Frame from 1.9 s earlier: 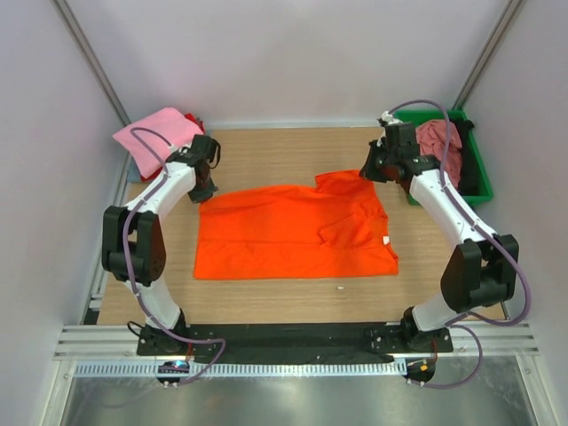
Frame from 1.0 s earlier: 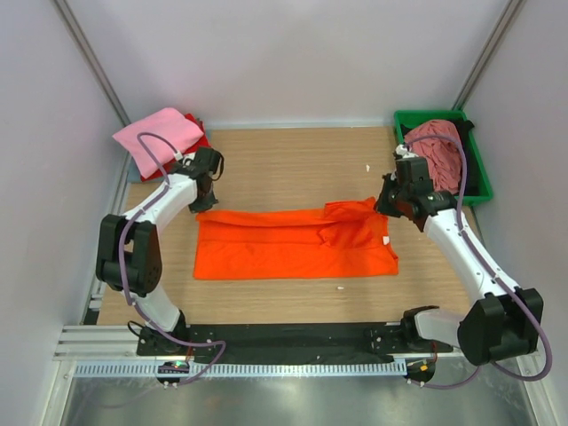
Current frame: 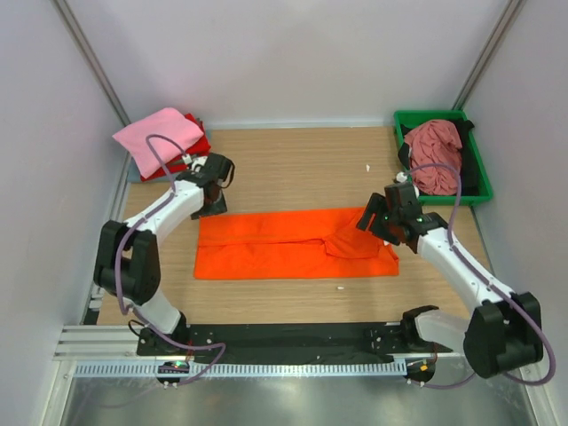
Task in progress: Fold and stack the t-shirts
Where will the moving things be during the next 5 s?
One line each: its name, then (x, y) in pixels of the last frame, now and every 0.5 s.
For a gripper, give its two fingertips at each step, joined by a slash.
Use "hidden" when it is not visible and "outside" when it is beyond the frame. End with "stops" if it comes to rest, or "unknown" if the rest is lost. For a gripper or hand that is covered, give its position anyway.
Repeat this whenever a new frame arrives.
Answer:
orange t-shirt: (296, 244) (293, 237) (287, 232) (288, 231) (289, 232) (289, 231) (289, 231) (289, 231) (289, 231) (289, 232) (288, 225)
robot's left gripper: (199, 217)/(215, 213) (212, 236)/(224, 235) (231, 274)/(244, 272) (268, 296)/(283, 294) (250, 267)/(276, 265) (220, 285)/(246, 281) (232, 303)/(251, 299) (242, 303)/(258, 298) (252, 303)/(260, 300) (256, 305)/(256, 305) (263, 283)/(263, 283)
robot's right gripper: (358, 225)/(379, 235) (349, 229)/(372, 238) (308, 166)/(329, 170) (280, 160)/(300, 162) (278, 155)/(300, 156) (323, 192)/(352, 197) (321, 309)/(346, 311) (318, 307)/(335, 310) (320, 308)/(326, 309) (326, 309)/(326, 309) (316, 284)/(317, 284)

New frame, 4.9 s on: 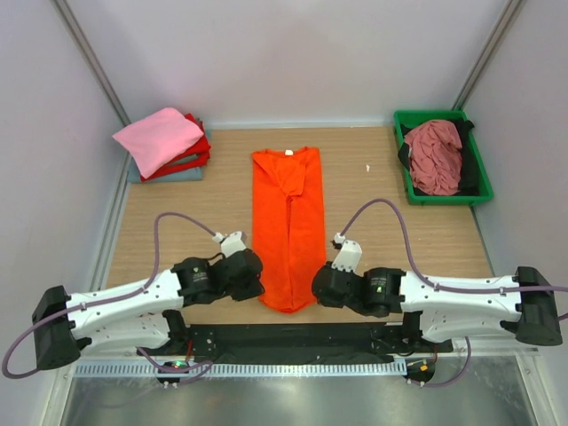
orange t-shirt: (288, 227) (288, 207) (290, 204) (290, 201) stops
robot's left gripper: (262, 288)/(262, 288) (257, 247)/(257, 247) (259, 223)/(259, 223) (258, 214)/(258, 214) (257, 207)/(258, 206) (237, 170)/(256, 164) (251, 215)/(264, 213) (269, 206)/(281, 205) (247, 184)/(261, 182) (242, 242)/(257, 238) (248, 242)/(260, 237)
robot's right gripper: (317, 291)/(318, 291) (328, 240)/(329, 240) (326, 217)/(327, 218) (324, 205)/(325, 205) (321, 196)/(321, 197) (315, 157)/(338, 160) (313, 201)/(326, 204) (318, 210)/(333, 212) (317, 212)/(337, 215) (317, 237)/(334, 240) (317, 237)/(329, 241)

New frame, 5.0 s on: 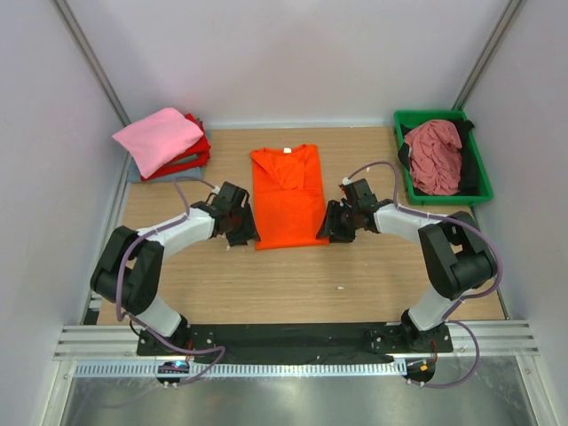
orange t-shirt: (289, 198) (289, 198) (290, 200) (294, 225) (295, 223) (297, 217) (299, 208) (299, 207) (298, 208) (294, 217) (294, 217)
robot's left gripper: (248, 243)/(259, 239) (255, 246)/(262, 244) (261, 248)/(261, 248) (264, 267)/(264, 267) (255, 247)/(256, 247) (257, 212)/(257, 212) (238, 170)/(257, 161) (257, 189)/(272, 184) (292, 223)/(301, 220) (274, 241)/(289, 238) (236, 204)/(260, 196)
robot's right gripper: (317, 237)/(329, 240) (320, 238)/(327, 241) (325, 242)/(326, 243) (328, 255)/(329, 255) (334, 246)/(335, 246) (337, 214)/(338, 215) (321, 144)/(347, 153) (323, 198)/(333, 202) (312, 218)/(314, 220) (321, 233)/(332, 238) (326, 231)/(347, 237)

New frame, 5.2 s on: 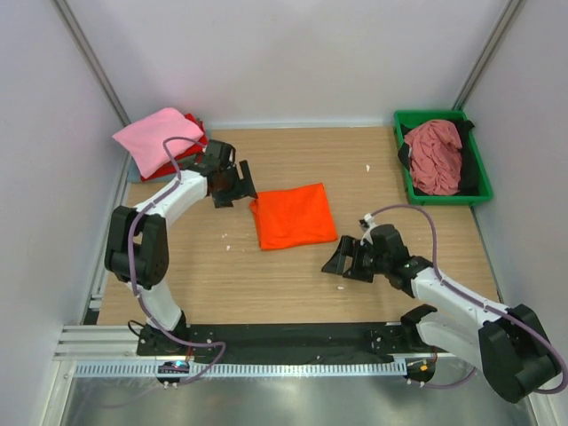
orange t-shirt: (294, 217) (295, 217) (300, 217) (294, 208) (268, 169) (239, 130) (205, 99) (183, 94) (172, 106) (163, 121) (160, 133)
robot's left gripper: (235, 205)/(257, 197) (247, 214)/(264, 207) (266, 211)/(267, 211) (266, 189)/(267, 188) (250, 137)/(250, 137) (230, 101)/(231, 101) (191, 67)/(191, 66) (169, 69)/(169, 68) (154, 83)/(154, 82) (132, 107)/(132, 106) (124, 131)/(125, 130)

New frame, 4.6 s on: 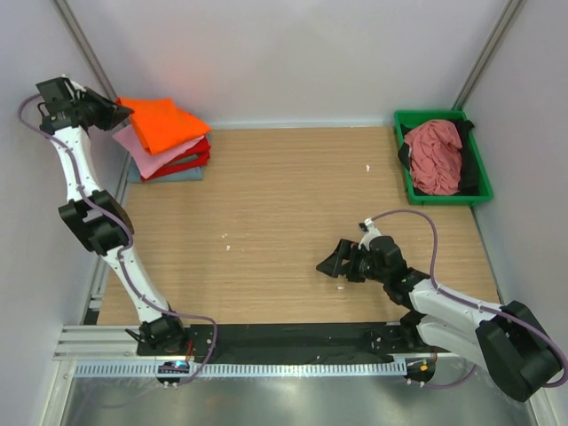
orange t-shirt: (162, 124) (160, 135) (159, 142) stops
robot's left gripper: (131, 112)/(132, 111) (121, 135)/(122, 133) (99, 158)/(117, 138) (93, 172)/(111, 148) (127, 172)/(146, 150) (118, 168)/(134, 145) (125, 173)/(134, 153) (123, 156)/(125, 151) (124, 171)/(131, 147) (121, 167)/(125, 146) (127, 168)/(126, 148)
robot's right gripper: (317, 267)/(336, 270) (317, 267)/(335, 270) (316, 267)/(335, 270) (316, 267)/(335, 270) (317, 267)/(335, 270) (316, 266)/(334, 269) (313, 265)/(332, 268) (311, 264)/(329, 267) stops

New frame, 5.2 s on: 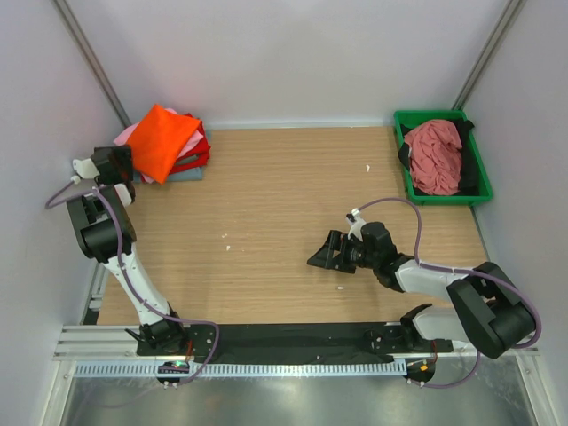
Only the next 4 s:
orange t-shirt: (161, 142) (160, 139) (161, 134) (162, 130) stops
robot's left gripper: (127, 164)/(125, 147) (124, 147)/(124, 147) (124, 120)/(124, 119) (126, 134)/(127, 117) (111, 154)/(116, 131) (112, 185)/(115, 160) (178, 163)/(202, 148) (219, 180)/(252, 191) (240, 174)/(275, 185)
robot's right gripper: (308, 261)/(325, 265) (308, 261)/(325, 265) (308, 261)/(325, 264) (307, 261)/(324, 264) (308, 261)/(325, 264) (309, 264)/(326, 266) (312, 265)/(329, 267) (316, 267)/(334, 270) (325, 257)/(344, 260)

